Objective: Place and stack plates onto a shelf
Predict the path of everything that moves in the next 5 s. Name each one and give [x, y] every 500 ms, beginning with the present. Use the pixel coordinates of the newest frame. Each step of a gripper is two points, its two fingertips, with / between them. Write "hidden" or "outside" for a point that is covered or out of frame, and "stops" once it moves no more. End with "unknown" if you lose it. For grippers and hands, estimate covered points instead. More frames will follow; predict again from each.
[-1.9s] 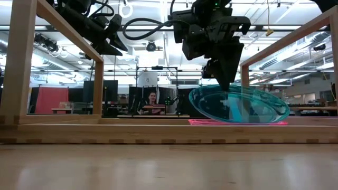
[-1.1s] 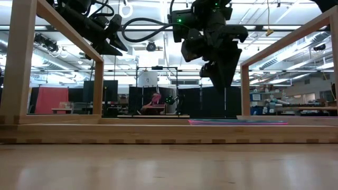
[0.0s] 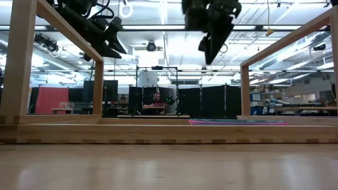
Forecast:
peach plate: [262, 119] [262, 119] [262, 119] [262, 119] [262, 119] [262, 119] [262, 119] [263, 118] [262, 117] [244, 104] [217, 77]
robot's right gripper: [214, 55]/[209, 64] [220, 44]/[221, 49] [241, 75]/[243, 78] [247, 100]/[249, 102] [245, 110]/[248, 111] [253, 119]/[256, 119] [255, 119]/[256, 119] [256, 119]/[256, 119] [255, 119]/[256, 119] [238, 101]/[238, 101] [210, 67]/[211, 67]

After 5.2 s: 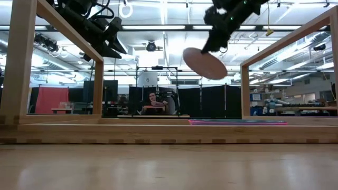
peach plate: [205, 63] [190, 50] [186, 45] [184, 44] [178, 53] [174, 56] [172, 57] [171, 56] [169, 55] [166, 56] [157, 59]
robot's left gripper: [122, 57]/[127, 53] [126, 54]/[130, 50] [138, 25]/[139, 20] [143, 16]/[145, 9] [152, 36]/[155, 31] [150, 60]/[154, 55] [150, 61]/[155, 57] [146, 65]/[150, 61] [147, 66]/[149, 63] stops
robot's right gripper: [202, 52]/[202, 52] [191, 36]/[191, 36] [195, 31]/[194, 32] [195, 27]/[194, 27] [192, 48]/[192, 48] [192, 52]/[191, 52] [191, 52]/[191, 52] [188, 50]/[188, 50] [187, 50]/[187, 50] [183, 46]/[181, 46] [184, 46]/[180, 45]

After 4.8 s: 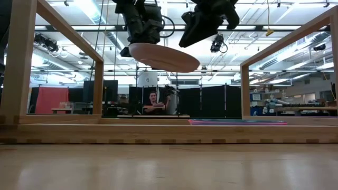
peach plate: [164, 58] [145, 61] [135, 74] [132, 96] [133, 105] [131, 111] [131, 113] [131, 120] stops
robot's left gripper: [148, 65]/[148, 64] [145, 64]/[145, 64] [143, 76]/[143, 76] [143, 92]/[143, 91] [146, 97]/[145, 96] [146, 104]/[146, 104] [147, 106]/[146, 105] stops
robot's right gripper: [184, 46]/[181, 46] [194, 31]/[189, 31] [217, 7]/[214, 9] [225, 10]/[222, 12] [226, 15]/[224, 17] [226, 15]/[224, 18] [226, 16]/[224, 18] [237, 30]/[235, 32] [255, 66]/[255, 68] [271, 99]/[271, 101] [270, 114]/[269, 116]

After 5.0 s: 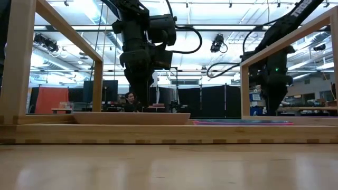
translucent teal plate: [242, 124] [242, 124] [230, 124] stops
translucent hot pink plate: [243, 126] [243, 126] [231, 126] stops
peach plate: [131, 120] [131, 120] [118, 120] stops
purple plate: hidden hidden [285, 121] [284, 117] [277, 110] [251, 97] [224, 83] [214, 73] [206, 65] [203, 61] [200, 58]
wooden shelf: [174, 77] [174, 77] [160, 77] stops
robot's left gripper: [147, 107]/[146, 105] [147, 107]/[146, 105] [147, 107]/[146, 105] [147, 107]/[146, 105] [154, 95]/[154, 92] [171, 69]/[174, 67] [169, 62]/[173, 62] [172, 59]/[177, 58] [176, 57]/[181, 55] stops
robot's right gripper: [270, 114]/[269, 116] [275, 122]/[273, 123] [275, 123]/[275, 123] [276, 117]/[276, 117] [277, 105]/[276, 105] [262, 92]/[262, 92] [241, 77]/[242, 77] [227, 66]/[227, 66] [226, 63]/[227, 63] [222, 58]/[223, 58] [222, 57]/[223, 58]

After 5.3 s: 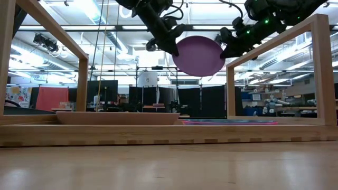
purple plate: [199, 56] [191, 63] [183, 71] [168, 71] [143, 54] [113, 66] [116, 89] [123, 100] [116, 110] stops
robot's left gripper: [178, 55]/[179, 54] [179, 54]/[180, 54] [172, 61]/[173, 61] [151, 70]/[152, 70] [138, 59]/[138, 58] [125, 70]/[125, 69] [129, 86]/[128, 85] [131, 94]/[129, 93] [131, 94]/[129, 92] [132, 87]/[128, 83] [127, 47]/[124, 41]
robot's right gripper: [221, 57]/[222, 57] [217, 55]/[219, 56] [212, 51]/[216, 56] [222, 49]/[226, 53] [227, 57]/[232, 60] [228, 59]/[233, 62] stops

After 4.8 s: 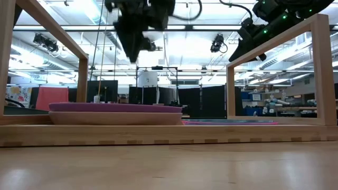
translucent teal plate: [229, 124] [229, 124] [229, 124] [229, 124] [239, 124] [245, 125] stops
translucent hot pink plate: [230, 126] [230, 126] [230, 126] [230, 126] [240, 126] [246, 127] stops
peach plate: [116, 120] [116, 120] [116, 120] [116, 120] [127, 119] [134, 119] stops
purple plate: [116, 110] [116, 110] [116, 110] [116, 110] [127, 111] [134, 111] stops
wooden shelf: [158, 77] [158, 77] [158, 77] [158, 77] [176, 77] [186, 77] stops
dark grey-green plate: [20, 115] [20, 115] [20, 115] [20, 115] [20, 115] [20, 115] [20, 115] [20, 115] [20, 116] [20, 119] [20, 122]
robot's left gripper: [133, 62]/[129, 56] [117, 32]/[113, 25] [64, 31]/[61, 23] [65, 67]/[64, 63] [98, 72]/[99, 69] [92, 75]/[94, 73] [93, 83]/[96, 82] [86, 100]/[91, 100] [83, 110]/[88, 110] [87, 110]/[92, 110] [89, 113]/[94, 112]

